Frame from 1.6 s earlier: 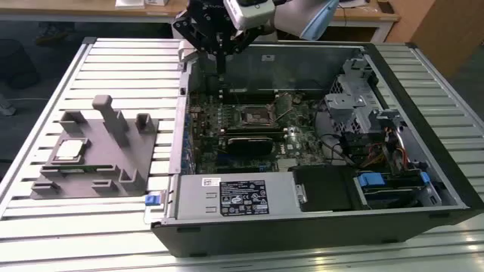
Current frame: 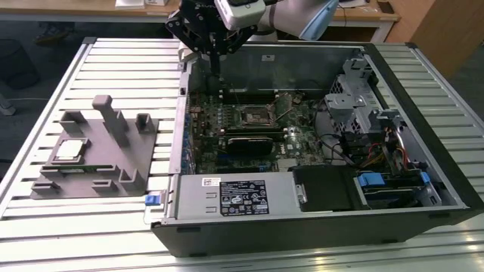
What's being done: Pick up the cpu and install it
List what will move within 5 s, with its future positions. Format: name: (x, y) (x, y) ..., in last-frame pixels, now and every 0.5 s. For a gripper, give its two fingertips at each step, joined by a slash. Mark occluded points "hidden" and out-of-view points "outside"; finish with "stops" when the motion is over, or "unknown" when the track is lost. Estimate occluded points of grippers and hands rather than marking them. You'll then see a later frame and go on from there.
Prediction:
gripper: (217, 76)/(216, 76) (214, 76)/(213, 76) (211, 76)/(211, 76) (209, 76)/(208, 76) (206, 76)/(205, 76) (204, 76)/(203, 76) (202, 76)/(201, 76) (200, 77)/(199, 77) (197, 77)/(197, 77) (194, 77)/(194, 77) (192, 77)/(191, 77)

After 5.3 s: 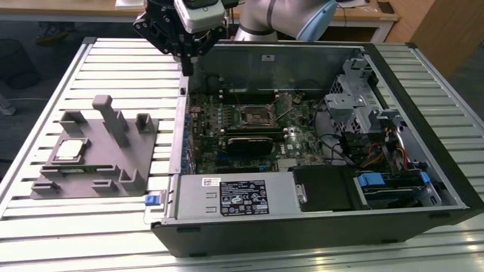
gripper: (190, 78)/(190, 78) (188, 78)/(187, 78) (185, 78)/(185, 78) (182, 79)/(182, 79) (180, 79)/(179, 79) (178, 79)/(177, 79) (176, 79)/(176, 79) (174, 79)/(174, 79) (172, 79)/(172, 79) (170, 80)/(170, 80) (168, 80)/(167, 80)

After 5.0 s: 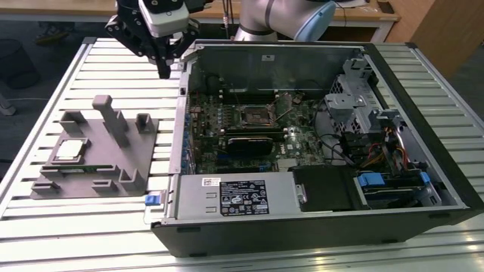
gripper: (168, 80)/(167, 80) (166, 80)/(165, 80) (164, 80)/(163, 80) (162, 81)/(161, 81) (159, 81)/(159, 81) (157, 81)/(157, 81) (155, 81)/(155, 81) (153, 81)/(153, 81) (151, 82)/(151, 82) (149, 82)/(148, 82) (147, 82)/(146, 82)

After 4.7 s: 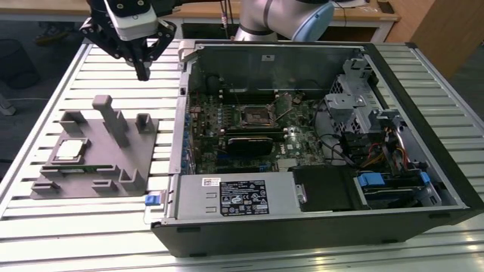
gripper: (148, 82)/(148, 82) (146, 82)/(146, 82) (144, 82)/(143, 82) (142, 83)/(141, 83) (139, 83)/(139, 83) (137, 83)/(137, 83) (135, 83)/(135, 83) (133, 83)/(132, 83) (130, 84)/(130, 84) (128, 84)/(128, 84) (126, 84)/(125, 84)

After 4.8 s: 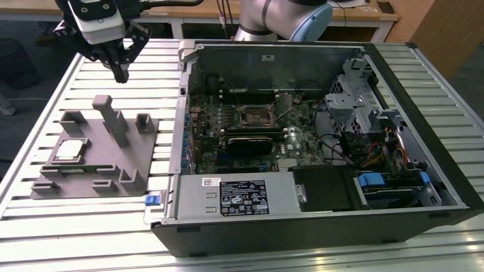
gripper: (127, 84)/(126, 84) (125, 84)/(124, 84) (122, 84)/(122, 84) (120, 85)/(119, 85) (118, 85)/(117, 85) (116, 85)/(116, 85) (114, 85)/(114, 85) (112, 85)/(111, 85) (110, 86)/(109, 86) (107, 86)/(107, 86) (105, 86)/(104, 86)

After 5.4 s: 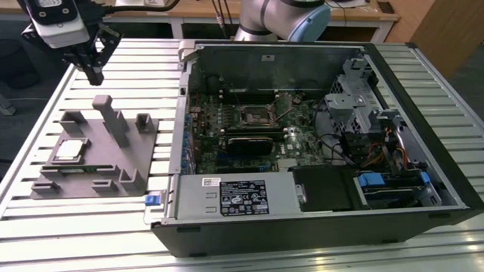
gripper: (102, 86)/(102, 86) (99, 87)/(99, 87) (97, 87)/(96, 87) (94, 87)/(94, 87) (92, 87)/(91, 87) (89, 88)/(89, 88) (87, 88)/(86, 88) (84, 88)/(84, 88) (80, 88)/(80, 88) (73, 89)/(73, 89) (65, 89)/(64, 89)

